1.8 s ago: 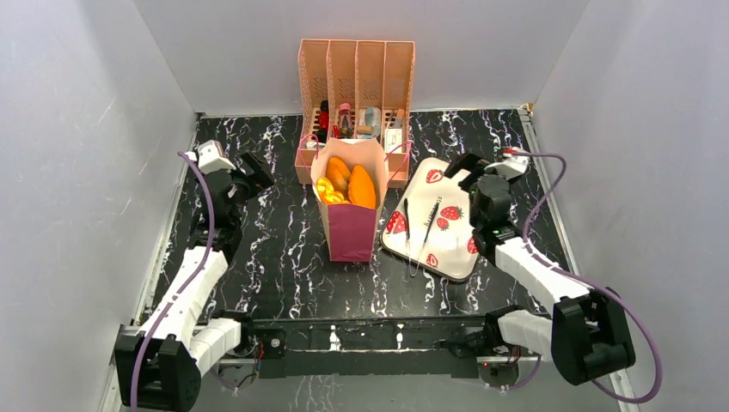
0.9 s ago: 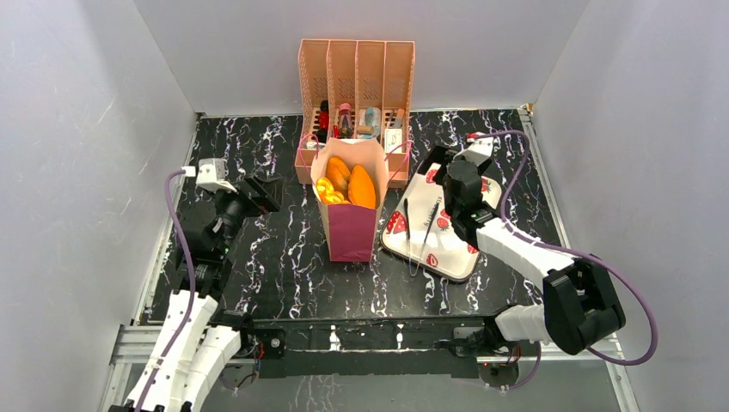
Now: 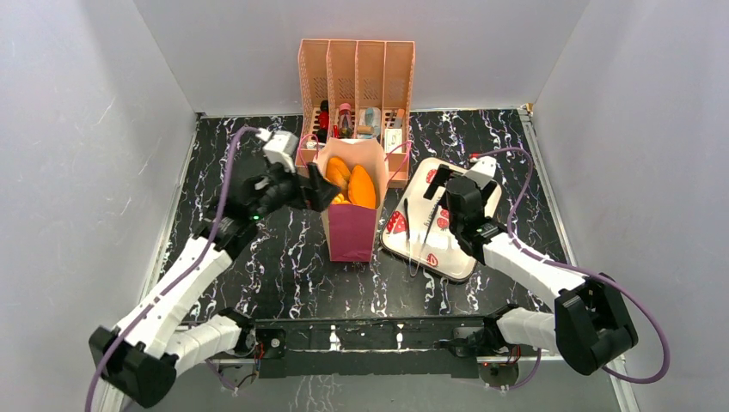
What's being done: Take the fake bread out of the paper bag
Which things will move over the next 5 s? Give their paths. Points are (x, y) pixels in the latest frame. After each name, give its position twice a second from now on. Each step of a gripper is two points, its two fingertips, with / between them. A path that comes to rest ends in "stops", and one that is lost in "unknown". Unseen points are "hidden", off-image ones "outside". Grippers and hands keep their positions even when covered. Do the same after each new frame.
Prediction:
paper bag: (350, 200) (350, 200) (348, 201) (343, 203) (330, 203) (317, 204) (316, 211) (321, 218) (326, 221) stops
black-tipped metal tongs: (418, 234) (418, 234) (418, 234) (418, 234) (418, 232) (417, 230) (421, 224) (422, 217) (417, 215) (404, 233) (390, 258)
long flat orange bread: (361, 190) (360, 190) (359, 192) (355, 197) (339, 201) (324, 205) (323, 215) (329, 222) (335, 224) (342, 225) (347, 225)
ridged yellow-orange bread: (329, 192) (331, 194) (331, 197) (330, 203) hidden hidden (309, 214) (315, 213) hidden hidden hidden
oval orange bread roll: (338, 174) (338, 175) (338, 176) (336, 178) (322, 181) (308, 184) (312, 191) (323, 197) (339, 204) (352, 208) (356, 208)
robot's left gripper: (311, 182)/(338, 189) (307, 180)/(341, 183) (320, 179)/(320, 179) (308, 171)/(308, 171) (283, 160)/(283, 160) (279, 174)/(279, 174) (287, 179)/(287, 179) (302, 184)/(302, 184) (324, 193)/(324, 193) (345, 205)/(345, 205) (349, 203)/(349, 203)
robot's right gripper: (435, 180)/(465, 190) (435, 186)/(464, 195) (420, 207)/(450, 213) (404, 231)/(435, 233) (406, 234)/(430, 236) (409, 236)/(421, 237) (410, 228)/(420, 229) (417, 219)/(428, 221) (412, 208)/(423, 208) (400, 236)/(411, 235) (388, 268)/(397, 269)

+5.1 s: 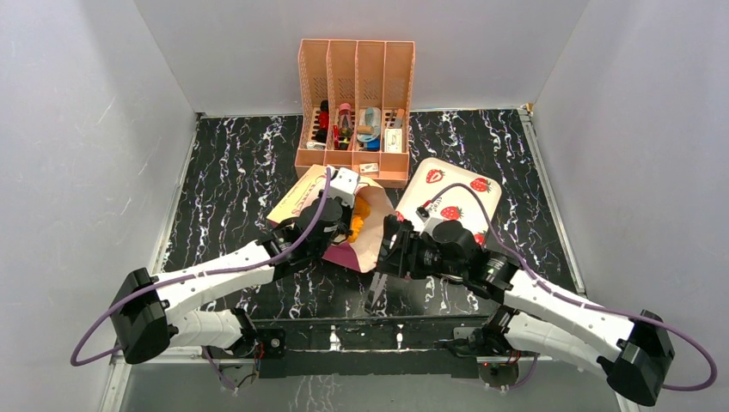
paper bag: (330, 217) (322, 218) (315, 219) stops
black-tipped metal tongs: (386, 259) (378, 264) (369, 266) (360, 273) (361, 270) (365, 268) (366, 268) (367, 266) (369, 262) (370, 265) (371, 273)
long flat orange bread: (347, 225) (343, 231) (339, 232) (337, 233) (337, 234) (335, 239) (336, 240) (336, 242) (334, 246) stops
robot's left gripper: (350, 203)/(350, 203) (349, 210)/(349, 210) (340, 216)/(340, 216) (339, 215)/(339, 215) (337, 219)/(337, 219) stops
robot's right gripper: (378, 269)/(387, 269) (373, 270)/(384, 269) (363, 269)/(375, 267) (353, 281)/(365, 276) (351, 273)/(371, 263) (352, 277)/(371, 267) (358, 274)/(367, 270) (364, 275)/(370, 271) (367, 272)/(374, 269) (374, 276)/(380, 273) (372, 286)/(380, 283)

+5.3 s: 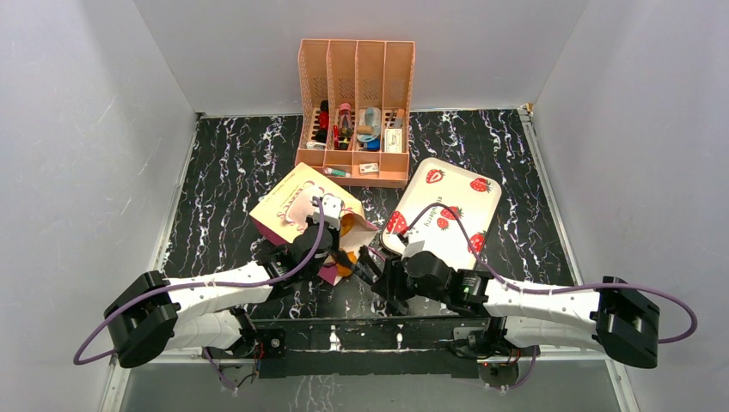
black-tipped metal tongs: (371, 278) (370, 278) (369, 279) (370, 278) (371, 278) (368, 281) (364, 284) (361, 285) (359, 286) (351, 286) (357, 286)
robot's right gripper: (373, 287)/(381, 284) (367, 288)/(375, 286) (368, 289)/(372, 288) (369, 287)/(373, 285) (372, 288)/(376, 287) (361, 294)/(366, 292) (356, 295)/(364, 293) (352, 296)/(362, 292) (344, 300)/(358, 292) (342, 296)/(350, 291) (357, 297)/(363, 294)

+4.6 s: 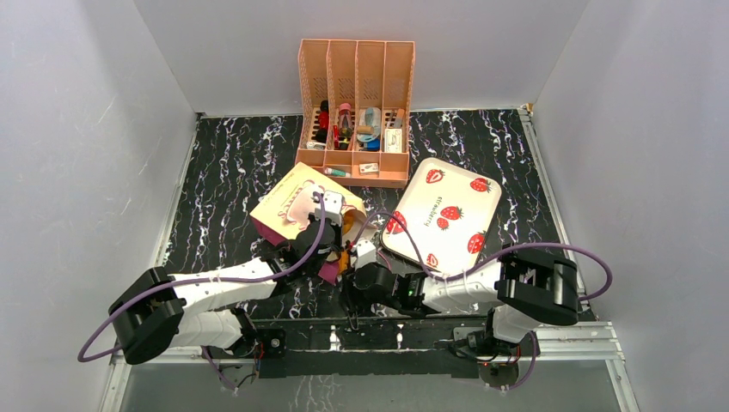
paper bag: (312, 220) (311, 220) (311, 220) (311, 220) (311, 220) (311, 219) (308, 218) (303, 216) (296, 216) (289, 216) (283, 216)
black-tipped metal tongs: (351, 286) (358, 286) (357, 282) (357, 280) (360, 283) (364, 282) (364, 281) (360, 274) (359, 268) (358, 262) (358, 256)
ridged yellow-orange bread: (341, 222) (342, 223) (342, 223) (342, 223) (343, 223) (346, 226) (344, 226) (339, 222) (333, 219) (326, 217) (320, 214)
robot's left gripper: (341, 222)/(341, 222) (339, 220)/(339, 220) (339, 220)/(339, 220) (339, 220)/(339, 220) (338, 219)/(338, 219) (333, 216)/(333, 216) (328, 215)/(328, 215) (322, 211)/(322, 211) (309, 207)/(309, 207) (304, 207)/(304, 207) (302, 207)/(302, 207)
robot's right gripper: (341, 296)/(349, 291) (356, 297)/(363, 293) (351, 296)/(361, 290) (342, 286)/(354, 280) (353, 288)/(354, 288) (367, 292)/(368, 292) (368, 290)/(369, 290) (365, 283)/(365, 282) (378, 277)/(378, 276) (382, 275)/(383, 275) (372, 267)/(373, 267)

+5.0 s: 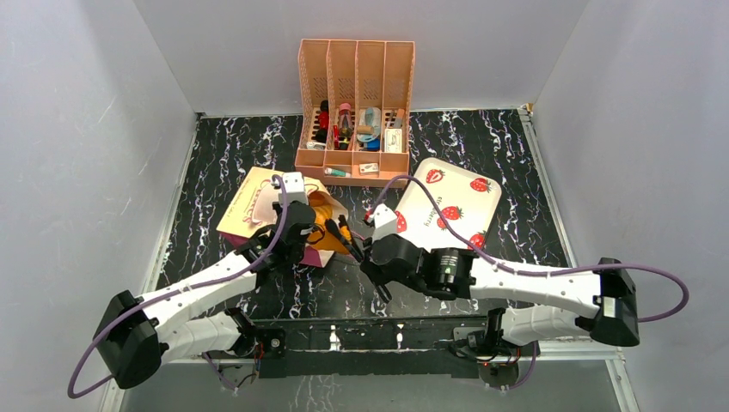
paper bag: (282, 216) (275, 215) (268, 214) (272, 209) (280, 202) (282, 199) (282, 199) (284, 199) stops
black-tipped metal tongs: (358, 256) (353, 246) (348, 235) (345, 227) (343, 221) (354, 209) (362, 203) (397, 185) (439, 171) (453, 196) (450, 212)
long flat orange bread: (325, 237) (319, 227) (313, 218) (309, 211) (305, 206) (308, 190) (317, 177) (365, 147) (423, 124) (445, 156) (449, 177)
ridged yellow-orange bread: (320, 214) (313, 209) (305, 203) (299, 194) (294, 183) (296, 174) (284, 193) (280, 203) (279, 205) (283, 206) (285, 207)
oval orange bread roll: hidden hidden hidden hidden (279, 174) (278, 174) (277, 179) (279, 182) (281, 182) (287, 184) (290, 184)
robot's left gripper: (302, 207)/(302, 207) (288, 202)/(288, 202) (277, 197)/(277, 197) (269, 197)/(269, 197) (263, 181)/(263, 181) (262, 182)/(262, 182) (261, 182)/(261, 182) (261, 182)/(261, 182) (264, 185)/(264, 185) (272, 185)/(272, 185) (272, 186)/(272, 186)
robot's right gripper: (362, 265)/(363, 265) (351, 254)/(351, 253) (348, 242)/(349, 242) (352, 239)/(352, 238) (350, 230)/(350, 230) (361, 219)/(361, 218) (367, 213)/(367, 213) (403, 187)/(404, 187) (452, 189)/(453, 189) (455, 214)/(456, 214) (434, 217)/(434, 217)

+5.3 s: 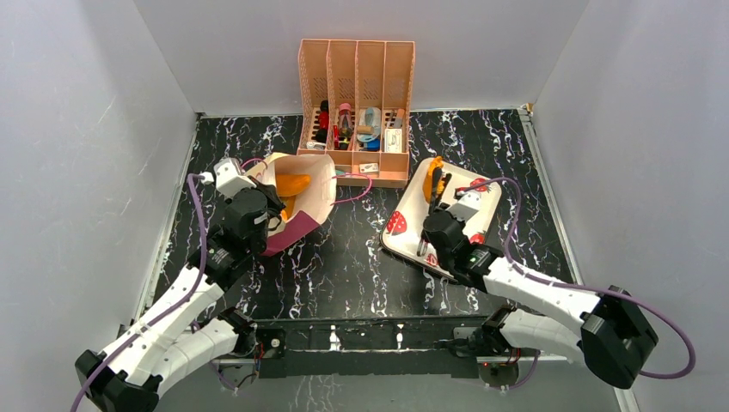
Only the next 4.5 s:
paper bag: (287, 204) (286, 204) (286, 204) (287, 204) (288, 205) (294, 209) (301, 213) stops
black-tipped metal tongs: (432, 212) (425, 224) (421, 236) (414, 236) (415, 228) (410, 226) (406, 224) (382, 248) (363, 261) (355, 256)
long flat orange bread: (434, 180) (430, 185) (433, 192) stops
oval orange bread roll: (289, 184) (289, 184) (290, 185) (291, 186) (293, 188) (306, 200) (319, 211) stops
robot's left gripper: (271, 187)/(271, 187) (269, 188)/(269, 188) (274, 188)/(274, 188) (270, 189)/(270, 189) (273, 189)/(273, 189) (286, 189)/(286, 189) (313, 197)/(313, 197) stops
robot's right gripper: (429, 218)/(429, 218) (419, 232)/(420, 232) (412, 242)/(418, 246) (402, 239)/(409, 242) (417, 233)/(424, 236) (426, 231)/(432, 233) (421, 219)/(427, 219) (394, 246)/(400, 246) (373, 266)/(378, 266) (358, 268)/(362, 270)

